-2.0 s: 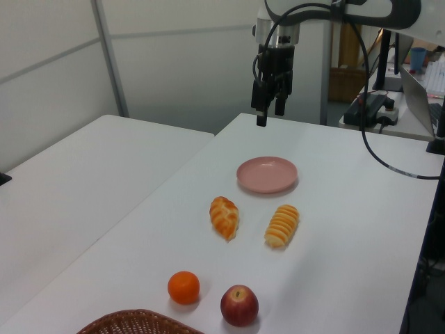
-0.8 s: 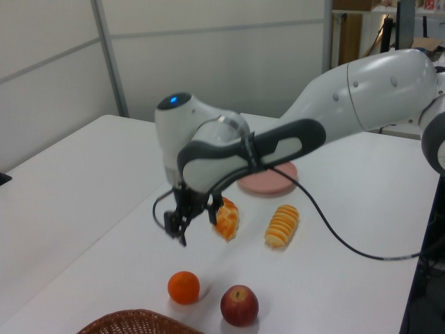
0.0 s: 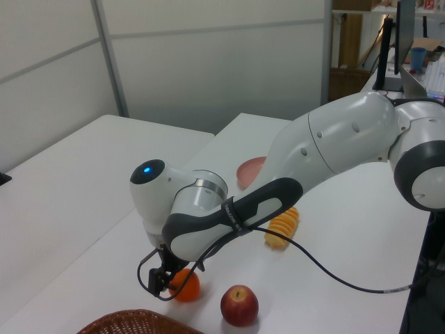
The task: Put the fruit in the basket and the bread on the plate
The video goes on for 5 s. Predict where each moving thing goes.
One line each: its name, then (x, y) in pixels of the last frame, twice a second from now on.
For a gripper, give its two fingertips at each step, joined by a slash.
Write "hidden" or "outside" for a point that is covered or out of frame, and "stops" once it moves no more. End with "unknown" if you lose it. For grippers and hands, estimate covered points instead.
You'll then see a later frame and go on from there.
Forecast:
orange: (184, 285) (191, 285) (191, 286) (193, 285) (188, 257) (171, 292) hidden hidden (166, 333) hidden hidden
gripper: (200, 270)/(173, 294) (191, 263)/(163, 286) (199, 272)/(173, 297) (205, 277)/(183, 300) (199, 253)/(176, 274) (181, 296)/(157, 325) (184, 320)/outside (181, 284)/(147, 313) (223, 198)/(190, 207) (240, 184)/(210, 188) (236, 208)/(207, 214)

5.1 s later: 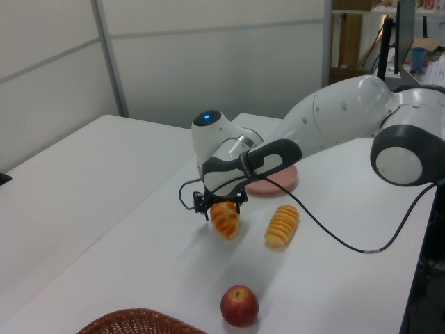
golden croissant: (225, 217) (223, 207) (241, 166) (271, 171) (268, 176) stops
gripper: (237, 211)/(208, 218) (235, 211)/(212, 217) (244, 163)/(236, 163) (273, 168)/(268, 168) (279, 170)/(257, 173) (276, 161)/(249, 166) (255, 180)/(231, 195) (238, 221)/(218, 245) (240, 255)/(220, 284) (244, 281)/(225, 314) (247, 288)/(230, 322)

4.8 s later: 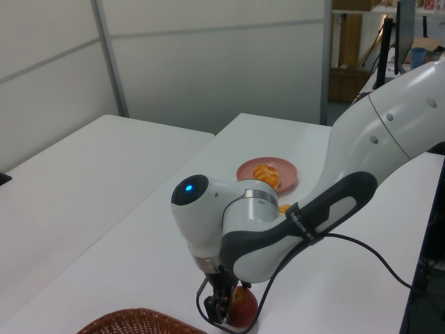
red apple: (238, 307) (240, 299) (222, 281) (205, 298) (196, 333) hidden hidden hidden hidden hidden hidden
long ridged bread roll: (282, 226) (282, 226) (282, 226) (282, 226) (282, 226) (282, 226) (282, 226) (282, 226) (282, 226) (281, 227) (278, 197)
gripper: (246, 287)/(228, 321) (247, 284)/(231, 315) (234, 252)/(214, 279) (212, 278)/(190, 312) outside (198, 333)/outside (226, 217)/(194, 236) (263, 204)/(231, 211) (289, 209)/(256, 211) (297, 228)/(267, 231) (288, 205)/(271, 205)

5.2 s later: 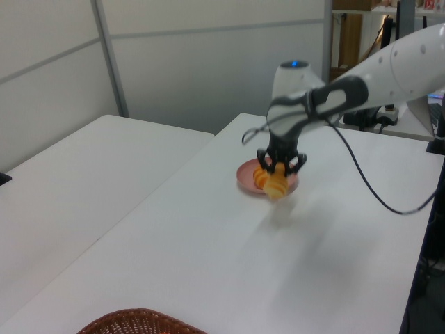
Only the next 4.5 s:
long ridged bread roll: (277, 180) (279, 157) (276, 167) stops
gripper: (284, 182)/(272, 181) (286, 159)/(278, 157) (284, 173)/(270, 171) (288, 161)/(261, 156) (277, 166)/(249, 165) (257, 186)/(228, 196) (255, 188)/(234, 206) (264, 159)/(244, 176) (269, 144)/(248, 160) unknown

